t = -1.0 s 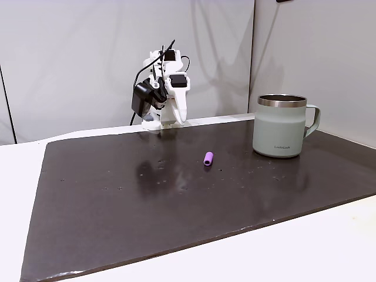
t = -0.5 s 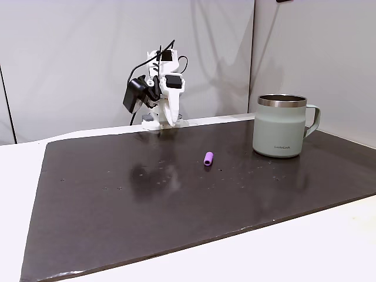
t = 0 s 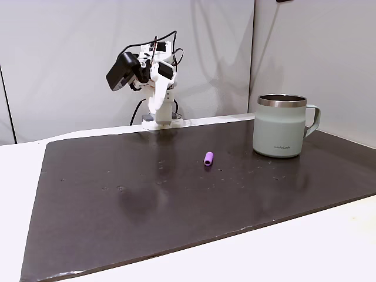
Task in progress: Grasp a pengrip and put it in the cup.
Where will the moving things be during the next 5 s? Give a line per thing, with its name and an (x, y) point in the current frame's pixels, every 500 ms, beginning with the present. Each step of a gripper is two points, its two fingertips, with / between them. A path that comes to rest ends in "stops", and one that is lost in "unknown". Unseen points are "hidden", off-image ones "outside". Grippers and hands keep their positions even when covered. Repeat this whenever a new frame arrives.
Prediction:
purple pen grip: (209, 159) (209, 159) (209, 159) (209, 159) (209, 159) (206, 159) (202, 152) (216, 123) (252, 79) (273, 85) hidden
white robot gripper: (154, 113)/(157, 110) (146, 122)/(150, 120) (163, 137)/(169, 136) (183, 131)/(211, 130) (198, 153)/(228, 153) (197, 163)/(219, 163) (197, 155)/(208, 154) (211, 126)/(222, 125) (247, 83)/(258, 80) (268, 88)/(279, 86) (277, 93)/(309, 80)

